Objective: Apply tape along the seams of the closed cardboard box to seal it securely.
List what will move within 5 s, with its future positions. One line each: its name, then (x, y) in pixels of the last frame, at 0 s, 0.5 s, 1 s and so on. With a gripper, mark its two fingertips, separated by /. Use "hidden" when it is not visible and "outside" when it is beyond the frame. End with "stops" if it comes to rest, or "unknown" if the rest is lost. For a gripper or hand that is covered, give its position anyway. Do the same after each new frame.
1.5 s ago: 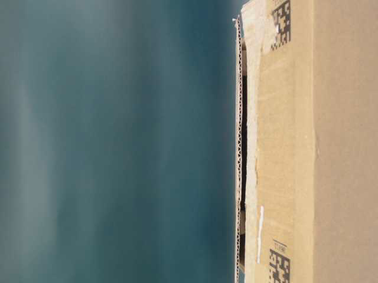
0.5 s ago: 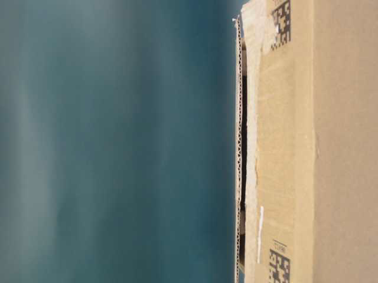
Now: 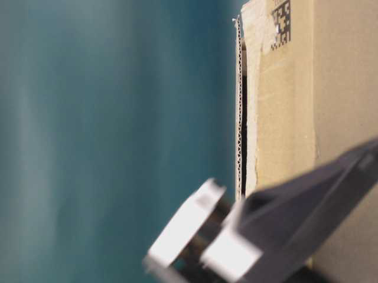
strip of brown packing tape: hidden hidden hidden hidden hidden hidden (169, 86) (190, 129) (222, 143) (227, 146) (232, 148)
robot's left gripper: outside outside outside outside outside outside (119, 116)/(124, 119) (149, 150)/(153, 152) (189, 173)/(193, 175) (197, 179)/(201, 181) (204, 180)/(208, 182)
robot's right gripper: outside outside outside outside outside outside outside outside outside outside (84, 60)/(88, 63)

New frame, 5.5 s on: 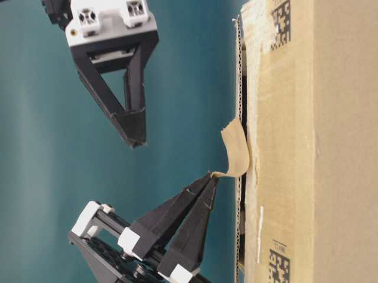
strip of brown packing tape: (236, 150) (236, 150) (240, 153) (249, 155) (252, 159) (251, 161) (251, 164) (252, 166) (249, 165) (246, 163) (247, 162)
robot's left gripper: (204, 180)/(209, 182) (205, 180)/(210, 182) (206, 180)/(210, 182) (210, 182)/(214, 185) (223, 181)/(229, 186) (207, 168)/(246, 200) (211, 175)/(245, 212) (215, 184)/(246, 224) (155, 166)/(193, 191) (170, 173)/(183, 179) (202, 168)/(203, 168)
robot's right gripper: (91, 134)/(103, 133) (169, 158)/(170, 152) (189, 160)/(188, 154) (220, 155)/(216, 150) (223, 154)/(219, 149) (223, 155)/(219, 149) (222, 155)/(219, 149) (224, 153)/(221, 147) (190, 145)/(189, 140) (154, 142)/(155, 140) (185, 158)/(185, 156)

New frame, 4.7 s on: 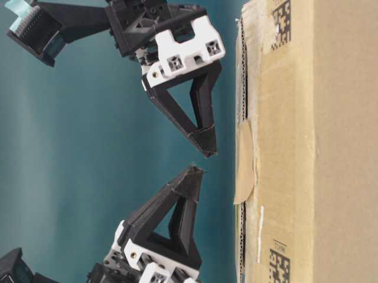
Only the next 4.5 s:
strip of brown packing tape: (245, 162) (249, 163) (253, 163) (250, 163) (248, 163) (254, 163) (262, 163) (259, 163) (254, 163) (252, 163)
robot's left gripper: (185, 173)/(186, 173) (226, 166)/(227, 166) (258, 186)/(259, 186) (253, 200)/(255, 200) (231, 171)/(233, 171) (245, 173)/(246, 173) (265, 181)/(266, 181) (271, 222)/(272, 223) (174, 219)/(174, 220) outside
robot's right gripper: (175, 149)/(175, 147) (206, 164)/(205, 162) (228, 161)/(227, 159) (228, 138)/(227, 137) (214, 157)/(213, 156) (216, 158)/(215, 157) (239, 146)/(238, 145) (241, 116)/(240, 115) (109, 85)/(111, 86) outside

